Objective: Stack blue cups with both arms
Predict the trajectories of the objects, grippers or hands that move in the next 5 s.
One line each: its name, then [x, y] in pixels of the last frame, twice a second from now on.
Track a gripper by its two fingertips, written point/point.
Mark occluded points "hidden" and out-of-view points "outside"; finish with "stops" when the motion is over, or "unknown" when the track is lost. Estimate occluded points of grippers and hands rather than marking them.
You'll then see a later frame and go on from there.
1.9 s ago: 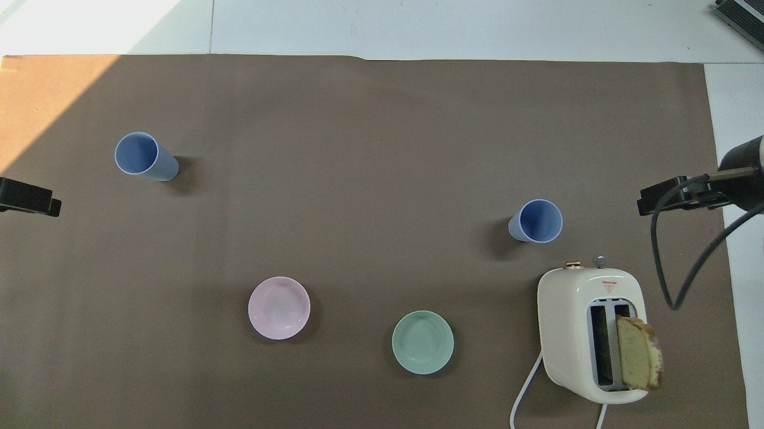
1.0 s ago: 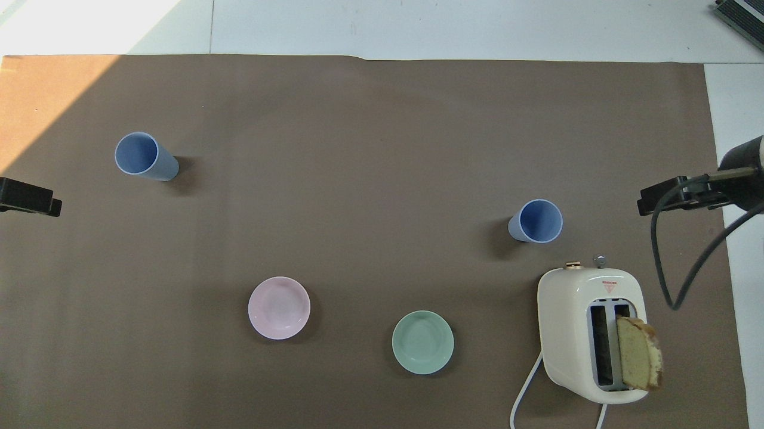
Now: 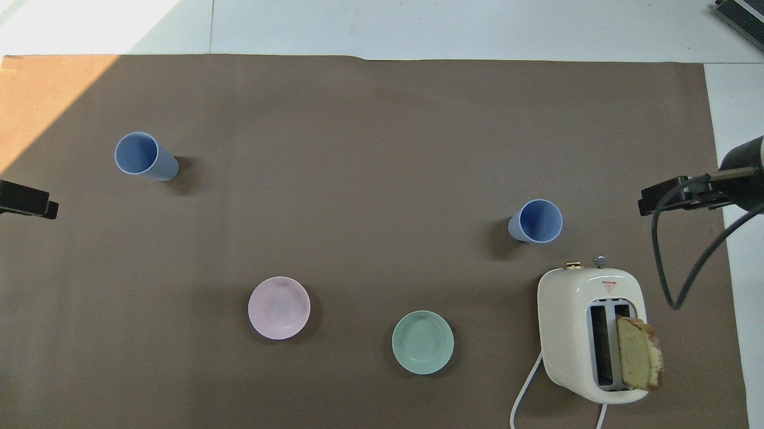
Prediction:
robot's left gripper: [38, 214]/outside [33, 215]/outside [33, 215]/outside [33, 215]/outside [33, 215]/outside [36, 217]/outside [54, 184]/outside [81, 150]/[26, 149] [118, 150]/[74, 150] [121, 152]/[82, 153] [129, 152]/[108, 153]
robot's right gripper: [709, 203]/[646, 207] [710, 202]/[648, 206] [710, 202]/[647, 206] [710, 202]/[647, 206] [710, 202]/[647, 206] [710, 202]/[647, 206] [710, 202]/[647, 206] [710, 202]/[647, 206] [709, 202]/[646, 206] [698, 194]/[636, 199] [694, 194]/[633, 199]

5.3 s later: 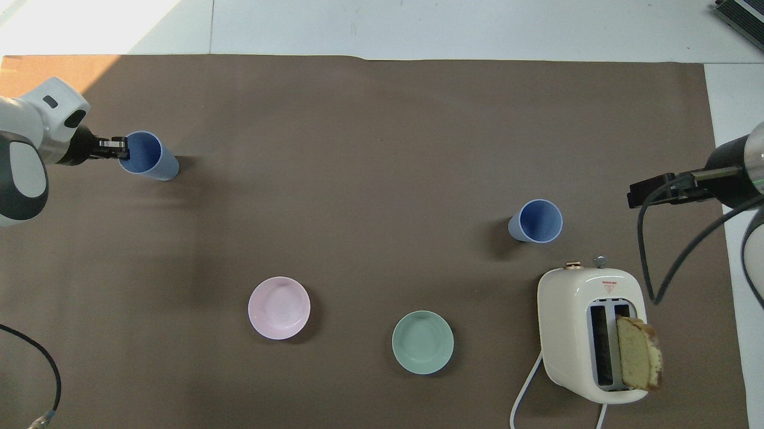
blue cup: [148, 156] [188, 150] [280, 168] [350, 201] [365, 212] stops
robot's left gripper: [123, 153]/[122, 154] [143, 144]/[142, 144] [264, 163]/[262, 163] [337, 202]/[335, 201] [353, 204]/[328, 203] [298, 185]/[250, 181] [155, 178]/[99, 171] [55, 190]/outside outside outside outside
robot's right gripper: [695, 195]/[633, 200] [695, 196]/[634, 200] [695, 196]/[634, 200] [689, 196]/[628, 199] [669, 200]/[612, 202] [625, 204]/[574, 207] [588, 201]/[543, 204] [578, 208]/[535, 210] [559, 210]/[539, 211] [548, 210]/[545, 210] [556, 210]/[553, 210]

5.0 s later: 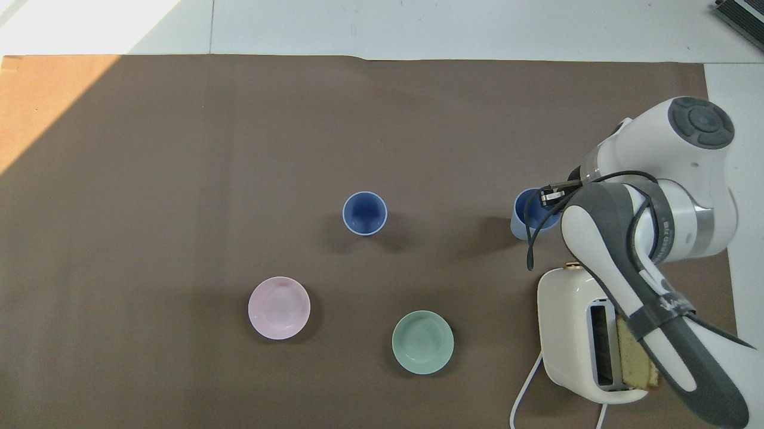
blue cup: [536, 214] [547, 206] [519, 197] [440, 191] [371, 187] [364, 190] [365, 196] [362, 210] stops
robot's left gripper: outside [19, 199]/outside stops
robot's right gripper: [554, 210]/[551, 210] [571, 202]/[568, 203] [542, 194]/[539, 194] [457, 192]/[454, 192] [400, 188]/[397, 187] [393, 190]/[390, 189] [392, 195]/[389, 195] [388, 206]/[378, 204] [422, 196]/[376, 188] [564, 143]/[507, 151] [652, 158]/[590, 166]

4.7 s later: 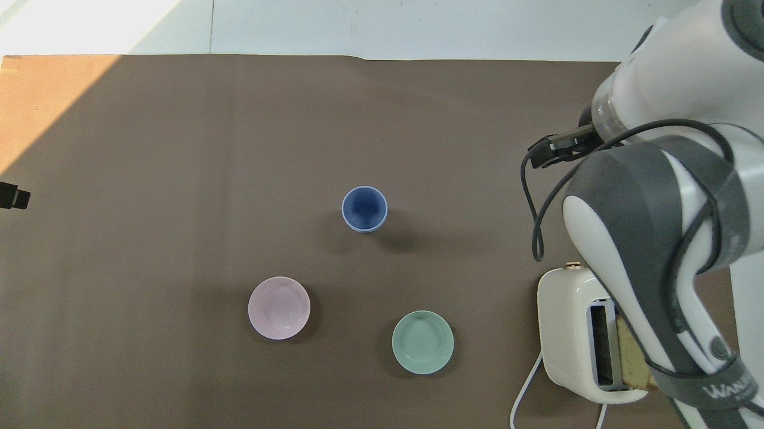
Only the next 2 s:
robot's right gripper: [605, 144]/[544, 159] [674, 160]/[612, 164] [697, 167]/[634, 168] [702, 173]/[640, 172] [702, 173]/[640, 172]

